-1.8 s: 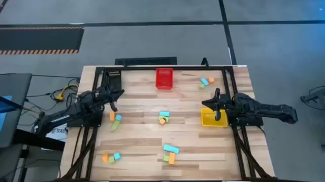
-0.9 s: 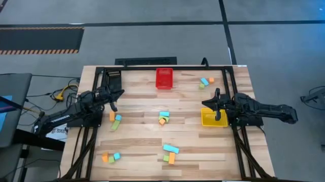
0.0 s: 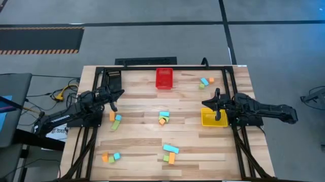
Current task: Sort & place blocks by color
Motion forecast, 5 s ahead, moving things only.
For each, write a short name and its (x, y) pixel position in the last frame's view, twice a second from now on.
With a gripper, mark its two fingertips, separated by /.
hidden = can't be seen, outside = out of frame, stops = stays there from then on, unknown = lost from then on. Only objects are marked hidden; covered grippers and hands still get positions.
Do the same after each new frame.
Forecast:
robot's left gripper: (125, 91)/(125, 91) (125, 91)/(125, 91) (124, 90)/(124, 90) (123, 85)/(123, 85) (134, 80)/(136, 83) (136, 75)/(141, 84) (136, 77)/(140, 86) stops
robot's right gripper: (202, 104)/(202, 102) (202, 102)/(202, 100) (204, 96)/(204, 95) (206, 88)/(206, 86) (199, 87)/(203, 81) (200, 85)/(205, 78) (202, 87)/(206, 80) (202, 90)/(205, 84) (203, 89)/(204, 87) (201, 98)/(203, 95) (210, 116)/(212, 113)

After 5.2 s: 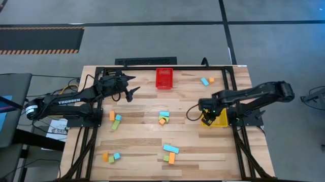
robot's left gripper: (136, 77)/(140, 87) (136, 78)/(140, 87) (136, 78)/(140, 87) (136, 78)/(140, 87) (136, 80)/(140, 89) (136, 80)/(140, 89) (136, 80)/(140, 89) (136, 80)/(140, 88) (137, 82)/(140, 91) (137, 83)/(140, 92) (137, 85)/(140, 94)
robot's right gripper: (210, 118)/(212, 116) (211, 118)/(215, 114) (208, 118)/(212, 112) (199, 101)/(203, 96) (201, 82)/(206, 79) (210, 78)/(216, 77) (206, 78)/(212, 76) (180, 100)/(181, 94) (170, 120)/(169, 113) (166, 124)/(167, 115) (163, 124)/(163, 115)

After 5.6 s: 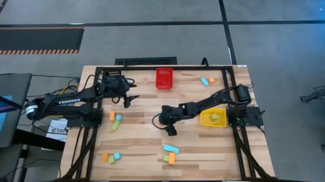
orange cube: hidden hidden hidden hidden (163, 111) (163, 101) (164, 90) (164, 84) stops
robot's left gripper: (137, 86)/(139, 96) (137, 86)/(139, 96) (137, 86)/(139, 96) (137, 86)/(139, 96) (137, 87)/(139, 96) (137, 86)/(139, 95) (137, 87)/(139, 95) (136, 87)/(139, 96) (137, 87)/(139, 96) (139, 90)/(139, 99) (135, 93)/(137, 101)
robot's right gripper: (162, 130)/(160, 121) (164, 132)/(162, 123) (166, 132)/(164, 123) (166, 129)/(165, 126) (163, 112)/(162, 108) (163, 81)/(164, 78) (162, 79)/(165, 73) (167, 91)/(169, 84) (174, 134)/(173, 125) (176, 148)/(177, 140) (172, 140)/(172, 131)

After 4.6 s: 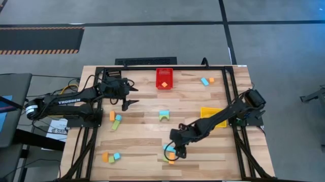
blue cube: (118, 117) (118, 117) (118, 117) (118, 117) hidden hidden hidden hidden hidden hidden (115, 84)
robot's left gripper: (139, 91)/(139, 101) (132, 96)/(135, 104) (116, 109)/(123, 114) (114, 116)/(121, 122) (117, 118)/(121, 122) (119, 116)/(122, 120) (119, 116)/(122, 119) (130, 95)/(131, 98) (118, 78)/(121, 80) (113, 76)/(117, 78) (111, 77)/(118, 80)
robot's right gripper: (174, 148)/(176, 140) (173, 136)/(173, 128) (172, 121)/(169, 113) (172, 119)/(169, 111) (172, 118)/(169, 110) (172, 118)/(169, 111) (172, 118)/(169, 111) (176, 117)/(174, 109) (182, 103)/(183, 95) (185, 94)/(186, 86) (187, 98)/(188, 90)

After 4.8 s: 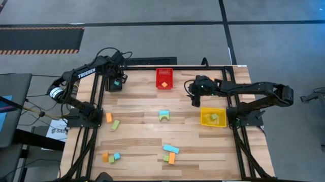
orange cube: (211, 80) (211, 80) (211, 80) (211, 80) (211, 80) hidden hidden (211, 82) hidden (193, 71) (178, 75)
robot's left gripper: (112, 77)/(118, 79) (112, 75)/(119, 78) (134, 72)/(139, 78) (156, 93)/(157, 101) (159, 103)/(159, 112) (160, 99)/(160, 108) (159, 99)/(160, 108) (159, 98)/(159, 107) (159, 98)/(159, 107) (157, 92)/(159, 100) (145, 76)/(150, 83)
robot's right gripper: (187, 96)/(188, 88) (186, 99)/(187, 91) (184, 99)/(186, 91) (182, 100)/(183, 92) (172, 111)/(172, 102) (194, 79)/(201, 75) (208, 78)/(215, 76) (207, 81)/(214, 79) (208, 80)/(211, 80) (196, 73)/(199, 71) (173, 78)/(174, 76)

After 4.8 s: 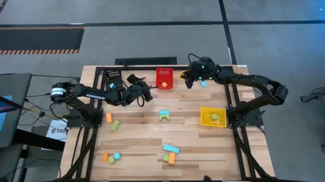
orange cube: (182, 75) (172, 74) (165, 74) hidden (166, 78) stops
green rectangular block: (115, 125) (115, 125) (115, 125) (115, 125) (115, 125) (115, 125) (116, 125) hidden hidden hidden (168, 109)
robot's left gripper: (146, 77)/(151, 84) (148, 77)/(152, 83) (148, 80)/(153, 86) (142, 82)/(147, 89) (125, 105)/(131, 110) (115, 119)/(121, 124) (115, 123)/(121, 128) (114, 124)/(120, 129) (116, 125)/(118, 127) (141, 111)/(142, 114) (174, 107)/(174, 111)
robot's right gripper: (180, 76)/(182, 74) (167, 77)/(169, 75) (164, 75)/(167, 72) (168, 79)/(171, 73) (171, 93)/(172, 86) (171, 96)/(172, 89) (170, 96)/(172, 89) (170, 96)/(172, 89) (171, 96)/(172, 89) (181, 100)/(183, 93) (190, 90)/(194, 82)

